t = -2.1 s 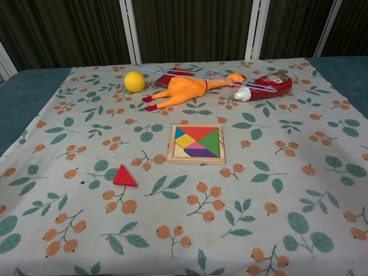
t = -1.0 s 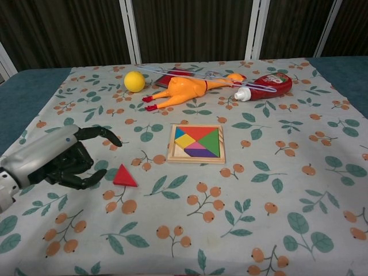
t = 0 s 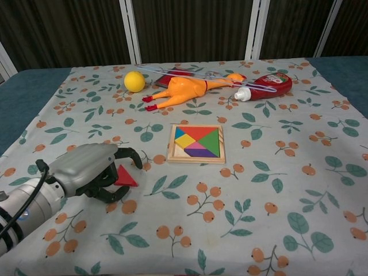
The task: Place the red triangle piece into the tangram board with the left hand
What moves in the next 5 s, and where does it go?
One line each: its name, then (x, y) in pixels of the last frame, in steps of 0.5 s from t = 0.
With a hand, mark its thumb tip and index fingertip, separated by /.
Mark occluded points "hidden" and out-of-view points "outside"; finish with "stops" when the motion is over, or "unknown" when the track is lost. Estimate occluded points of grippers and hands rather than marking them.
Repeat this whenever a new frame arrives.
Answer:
red triangle piece: (124, 177) (124, 176) (131, 167) (151, 148) (170, 143) (182, 147) (181, 150) stops
left robot hand: (128, 187)/(140, 167) (125, 185)/(134, 171) (132, 176)/(139, 165) (153, 157)/(159, 146) (173, 150)/(177, 139) (186, 155)/(189, 144) (184, 158)/(187, 147) (184, 158)/(187, 147) (185, 157)/(188, 146) (187, 156)/(191, 144) (186, 156)/(192, 141)

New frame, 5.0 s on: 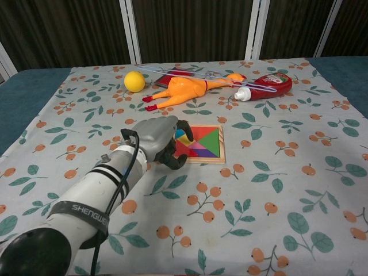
left robot hand: (186, 156)/(192, 141) (185, 161)/(191, 146) (182, 161)/(188, 149) (181, 161)/(188, 149) (180, 161)/(187, 147) (176, 166)/(184, 151) (177, 167)/(186, 151) (180, 165)/(189, 146) (188, 167)/(197, 140) (184, 166)/(191, 152) (177, 162)/(186, 144)

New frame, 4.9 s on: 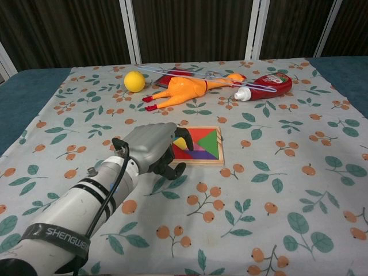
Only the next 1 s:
left robot hand: (184, 164)/(191, 150) (149, 154)/(164, 120) outside

